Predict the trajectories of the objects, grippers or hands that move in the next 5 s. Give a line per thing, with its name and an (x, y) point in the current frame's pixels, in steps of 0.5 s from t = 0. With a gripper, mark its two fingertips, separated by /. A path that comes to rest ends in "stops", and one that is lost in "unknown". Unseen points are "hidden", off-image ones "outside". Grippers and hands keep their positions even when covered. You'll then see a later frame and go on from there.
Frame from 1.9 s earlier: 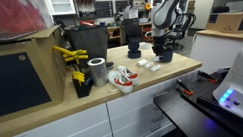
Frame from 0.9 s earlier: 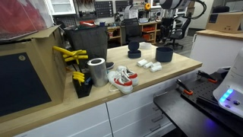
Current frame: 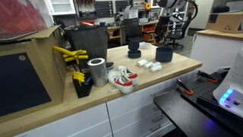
gripper: (161, 38)/(156, 39) (162, 39)/(155, 39) (163, 40)/(156, 40) (164, 44)/(155, 43) (164, 46)/(154, 44) (166, 46)/(156, 45) (167, 48)/(156, 47) (166, 49)/(156, 48) (166, 50)/(156, 49) (166, 53)/(156, 52) (165, 54)/(157, 53)

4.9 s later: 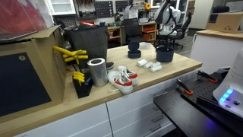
dark blue oval container: (165, 54) (167, 54) (166, 52) (168, 53) (172, 55) (172, 56) (173, 54) (173, 51) (175, 49) (174, 49) (172, 51)
gripper: (166, 53)/(156, 52) (162, 54)/(159, 54) (158, 51)/(158, 51) (158, 51)/(158, 51) (164, 55)/(163, 54) (164, 55)/(163, 55) (164, 54)/(164, 54) (165, 50)/(164, 49) (166, 48)/(165, 48) (166, 48)/(165, 48) (163, 48)/(162, 47)

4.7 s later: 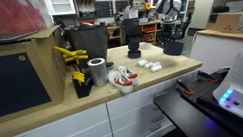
dark blue oval container: (173, 49) (170, 52) (169, 54) (169, 54) (169, 54) (167, 54) stops
gripper: (165, 48)/(164, 48) (164, 48)/(160, 48) (169, 45)/(160, 45) (178, 41)/(169, 42) (176, 46)/(170, 48) (170, 48)/(167, 50) (170, 43)/(167, 46) (173, 40)/(170, 42) (170, 43)/(168, 45) (168, 48)/(167, 49) (167, 49)/(167, 50)

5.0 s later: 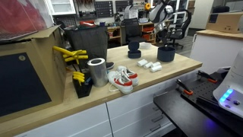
dark blue oval container: (166, 54) (166, 54) (166, 54) (167, 53) (167, 53) (168, 53) (168, 54) (171, 54) stops
gripper: (167, 49)/(167, 50) (167, 49)/(169, 50) (165, 50)/(168, 52) (165, 51)/(168, 53) (166, 50)/(169, 53) (168, 48)/(170, 51) (171, 51)/(174, 54) (173, 53)/(176, 56) (173, 55)/(175, 56) (175, 55)/(175, 55) (173, 53)/(173, 53)

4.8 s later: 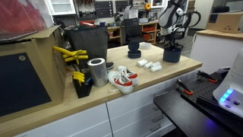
gripper: (174, 53)/(174, 53) (173, 53)/(173, 53) (173, 54)/(173, 56) (173, 55)/(172, 57) (172, 56)/(172, 56) (169, 55)/(169, 55) (166, 52)/(166, 52) (166, 48)/(165, 48) (168, 44)/(165, 46) (176, 42)/(173, 45) (174, 51)/(171, 54)

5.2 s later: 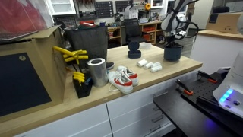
dark blue oval container: (173, 53) (165, 53) (155, 48) (152, 41) (159, 44) (167, 45) (175, 47) (178, 45) (171, 48) (165, 53) (163, 53)
gripper: (172, 52)/(170, 55) (167, 53)/(166, 54) (158, 47)/(158, 47) (152, 39)/(152, 39) (162, 45)/(162, 45) (173, 50)/(173, 50) (181, 51)/(180, 51) (186, 49)/(185, 49) (177, 51)/(176, 51) (168, 52)/(168, 52) (167, 52)/(164, 54)

